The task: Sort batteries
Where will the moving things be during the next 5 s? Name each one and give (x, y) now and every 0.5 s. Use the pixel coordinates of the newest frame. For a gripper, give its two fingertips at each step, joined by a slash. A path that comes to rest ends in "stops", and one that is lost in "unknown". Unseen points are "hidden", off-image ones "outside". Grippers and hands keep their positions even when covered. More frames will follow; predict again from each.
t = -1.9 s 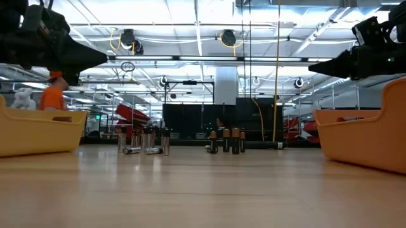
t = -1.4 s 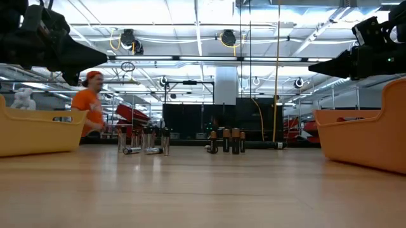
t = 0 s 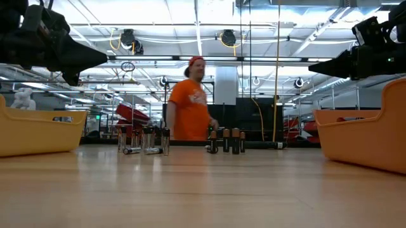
robot's left gripper: (107, 60)/(106, 58) (107, 60)/(106, 58) (109, 47)/(108, 44) (109, 46)/(109, 44) (109, 50)/(109, 49) (109, 44)/(109, 42) (109, 40)/(108, 37) (109, 45)/(108, 42) (105, 41)/(105, 38) (120, 46)/(120, 40) (123, 53)/(122, 46)
robot's right gripper: (310, 68)/(310, 68) (310, 68)/(310, 68) (310, 64)/(310, 64) (310, 64)/(310, 64) (311, 50)/(311, 50) (319, 26)/(319, 26) (316, 33)/(316, 33) (306, 54)/(306, 54) (262, 46)/(262, 47) (248, 45)/(248, 53) (243, 79)/(241, 80)

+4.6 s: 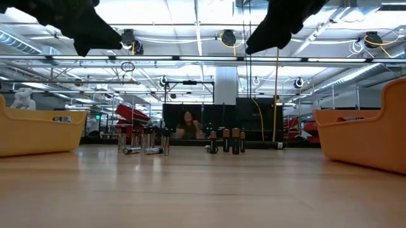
copper-top black battery: (235, 141) (235, 141) (235, 141) (235, 141) (235, 141) (235, 141) (235, 141) (235, 141) (243, 128) (288, 70) (343, 57)
robot's left gripper: (123, 47)/(123, 39) (122, 54)/(120, 47) (125, 58)/(124, 53) (122, 53)/(122, 49) (115, 54)/(114, 50) (114, 62)/(113, 57) (113, 61)/(113, 56) (114, 61)/(113, 56) (114, 61)/(113, 56) (116, 61)/(115, 57) (125, 56)/(124, 50)
robot's right gripper: (247, 44)/(246, 51) (243, 84)/(240, 84) (242, 110)/(235, 106) (241, 122)/(236, 119) (254, 124)/(246, 121) (237, 125)/(231, 123) (235, 131)/(229, 129) (235, 147)/(231, 145) (240, 145)/(240, 144) (307, 62)/(304, 65) (354, 64)/(348, 68)

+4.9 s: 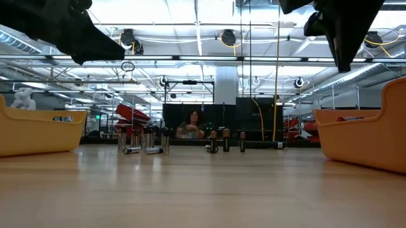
copper-top black battery: (242, 142) (242, 142) (242, 142) (242, 142) (242, 142) (242, 142) (242, 142) (246, 130) (261, 68) hidden hidden
orange plastic basket: (369, 129) (367, 129) (364, 129) (338, 130) stops
robot's left gripper: (125, 56)/(125, 51) (123, 58)/(121, 51) (122, 60)/(118, 50) (124, 63)/(122, 54) (126, 62)/(125, 55) (125, 66)/(125, 58) (129, 76)/(128, 70) (128, 77)/(127, 74) (133, 80)/(132, 78) (138, 81)/(138, 80) (141, 69)/(144, 67)
robot's right gripper: (347, 64)/(343, 67) (380, 97)/(365, 100) (349, 165)/(344, 160) (300, 138)/(298, 135) (257, 95)/(256, 95) (237, 124)/(238, 122) (242, 148)/(242, 145) (243, 152)/(243, 152) (266, 79)/(266, 79) (290, 107)/(285, 103) (217, 111)/(220, 107)

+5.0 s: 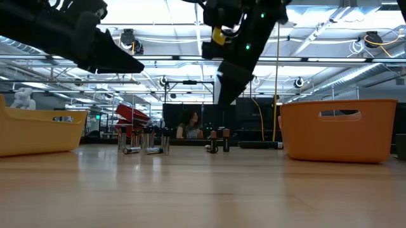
copper-top black battery: (226, 141) (226, 141) (226, 141) (226, 141) (225, 141) (237, 114) (271, 101) hidden hidden hidden hidden
robot's left gripper: (141, 69)/(144, 67) (133, 87)/(135, 88) (131, 92)/(133, 94) (132, 93)/(134, 95) (131, 94)/(133, 96) (131, 94)/(133, 97) (130, 99)/(131, 101) (141, 97)/(142, 96) (120, 110)/(119, 110) (124, 116)/(122, 118) (125, 117)/(120, 118)
robot's right gripper: (217, 111)/(220, 107) (222, 118)/(227, 115) (225, 134)/(229, 133) (220, 136)/(224, 135) (222, 139)/(223, 139) (231, 112)/(232, 112) (287, 97)/(287, 97) (305, 111)/(307, 107) (289, 80)/(293, 77) (292, 72)/(295, 69) (285, 48)/(286, 49)

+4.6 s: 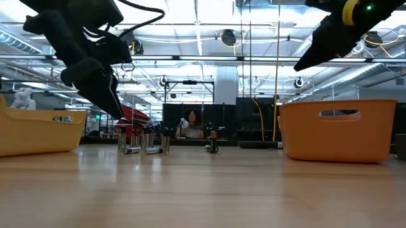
robot's left gripper: (124, 117)/(121, 118) (126, 117)/(122, 119) (132, 121)/(128, 121) (127, 140)/(123, 142) (125, 139)/(124, 140) (45, 106)/(43, 104) (53, 106)/(46, 101) (44, 129)/(27, 131) (67, 134)/(57, 135) (125, 93)/(120, 94) (140, 100)/(139, 100)
robot's right gripper: (296, 69)/(298, 67) (282, 44)/(283, 45) (273, 15)/(274, 17) (273, 15)/(274, 17) (273, 15)/(274, 17) (281, 7)/(282, 8) (284, 1)/(285, 3) (284, 7)/(285, 8) (284, 9)/(285, 11) stops

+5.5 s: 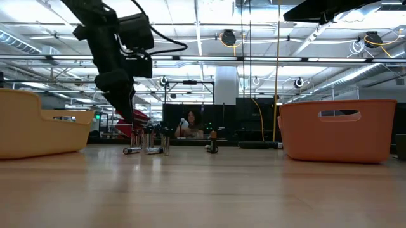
silver battery: (134, 141) (134, 141) (136, 130) (138, 118) (140, 108) hidden hidden hidden hidden hidden hidden
robot's left gripper: (132, 122)/(131, 123) (132, 129)/(131, 131) (135, 135)/(135, 137) (135, 136)/(135, 136) (138, 93)/(138, 92) (74, 96)/(72, 91) (138, 109)/(138, 108) (139, 126)/(134, 128) (139, 139)/(135, 143) (151, 139)/(148, 143) (149, 144)/(148, 146)

